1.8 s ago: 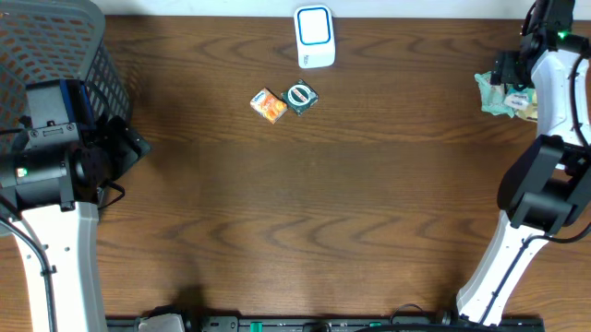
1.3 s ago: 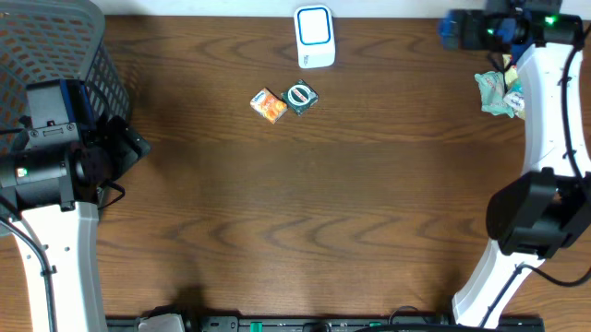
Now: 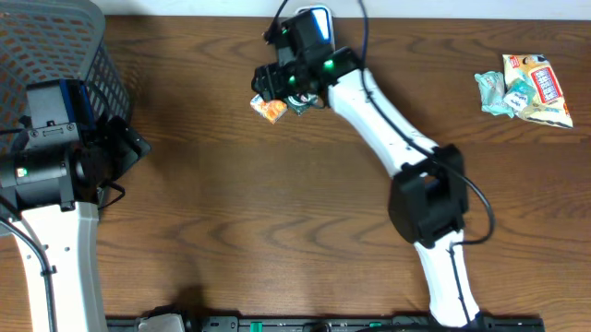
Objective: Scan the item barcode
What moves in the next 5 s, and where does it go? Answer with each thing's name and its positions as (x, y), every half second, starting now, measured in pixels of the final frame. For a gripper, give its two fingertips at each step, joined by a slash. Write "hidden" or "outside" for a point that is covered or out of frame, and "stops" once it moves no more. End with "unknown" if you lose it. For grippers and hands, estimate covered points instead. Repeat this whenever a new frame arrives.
small orange packet: (269, 105) (269, 106) (269, 110) (276, 141) (277, 143) (277, 143) (277, 143) (277, 143) (276, 143) (277, 140) (283, 134)
robot's right gripper: (254, 86)/(279, 80) (253, 98)/(272, 93) (258, 111)/(274, 108) (267, 142)/(284, 141) (272, 120)/(312, 112) (271, 136)/(302, 123) (275, 150)/(297, 140) (269, 145)/(288, 134) (268, 144)/(285, 135) (274, 144)/(279, 142) (275, 150)/(275, 150)

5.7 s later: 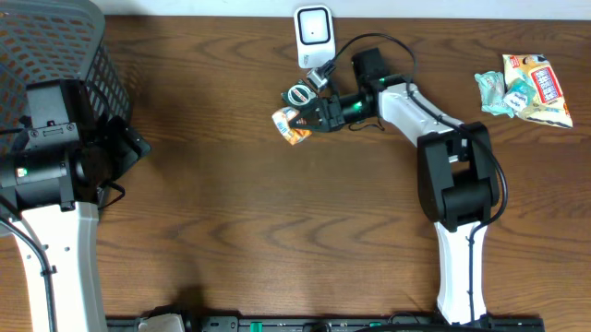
small orange packet: (291, 125) (320, 107) (333, 98) (333, 98) (331, 98) (329, 99) hidden hidden hidden hidden hidden
robot's right gripper: (294, 123)/(294, 123) (324, 104)/(324, 104) (334, 96)/(334, 96) (333, 96)/(333, 96) (330, 97)/(330, 97) (329, 98)/(329, 98) (323, 113)/(323, 113) (322, 76)/(322, 76) (328, 20)/(328, 20) (316, 15)/(316, 15) (327, 3)/(327, 3)

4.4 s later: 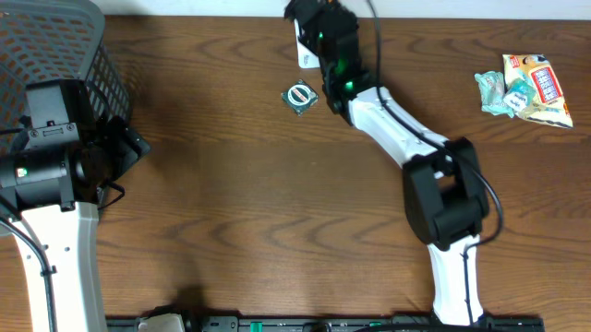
robot's right gripper: (318, 4)/(318, 4) (323, 11)/(323, 11) (325, 11)/(325, 11) (354, 20)/(354, 20) (480, 47)/(480, 47) (500, 71)/(547, 71) (457, 52)/(504, 50) (328, 44)/(363, 27) (283, 81)/(315, 65) (282, 82)/(318, 77) (273, 92)/(305, 96)

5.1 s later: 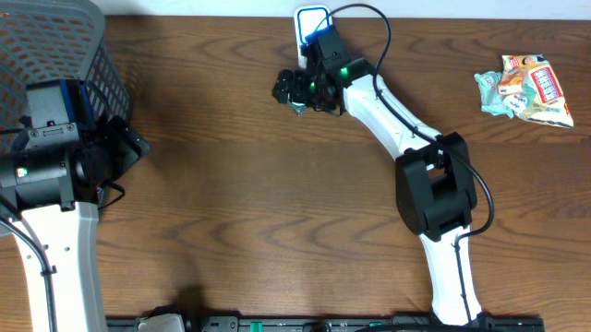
dark green square box with round logo: (300, 97) hidden hidden hidden (317, 125) (320, 135) (320, 135) (320, 135) (320, 135) (320, 135) hidden
robot's right gripper: (276, 92)/(309, 99) (285, 87)/(316, 100) (284, 92)/(314, 104) (293, 100)/(313, 107) (310, 121)/(329, 125) (306, 123)/(341, 123) (295, 120)/(337, 121) (305, 133)/(325, 134) (296, 127)/(296, 127) (300, 135)/(300, 135) (310, 139)/(310, 139)

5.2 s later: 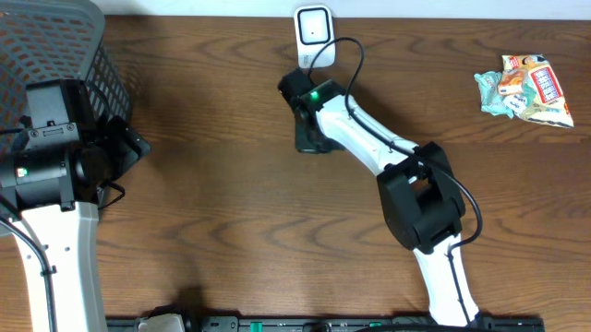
dark green square box with round logo: hidden hidden hidden (351, 132) (352, 131) (354, 131) (354, 131) (354, 131) (374, 129) stops
robot's right gripper: (326, 148)/(326, 148) (365, 144)/(365, 144) (337, 128)/(338, 128) (324, 135)/(325, 135) (359, 148)/(359, 148) (362, 141)/(362, 141) (317, 133)/(318, 133) (333, 145)/(333, 145) (383, 146)/(383, 146) (365, 104)/(407, 116) (360, 112)/(398, 125)

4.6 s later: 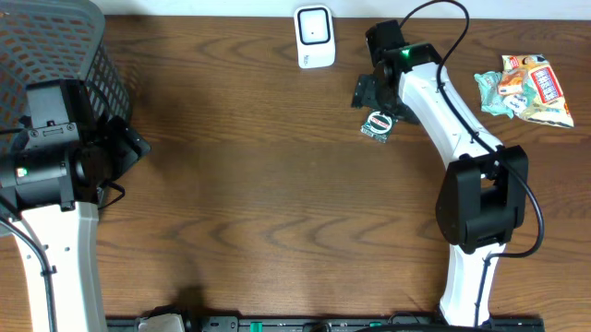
dark green square box with round logo: (378, 126) (378, 126) (378, 126) (374, 128) (331, 137) (317, 120) (324, 116) (327, 121) (337, 117) stops
robot's right gripper: (364, 100)/(405, 113) (362, 116)/(398, 128) (366, 120)/(394, 129) (362, 124)/(383, 131) (320, 129)/(334, 140) (309, 105)/(312, 125) (322, 102)/(324, 126) (324, 106)/(326, 130) (335, 101)/(336, 125) stops

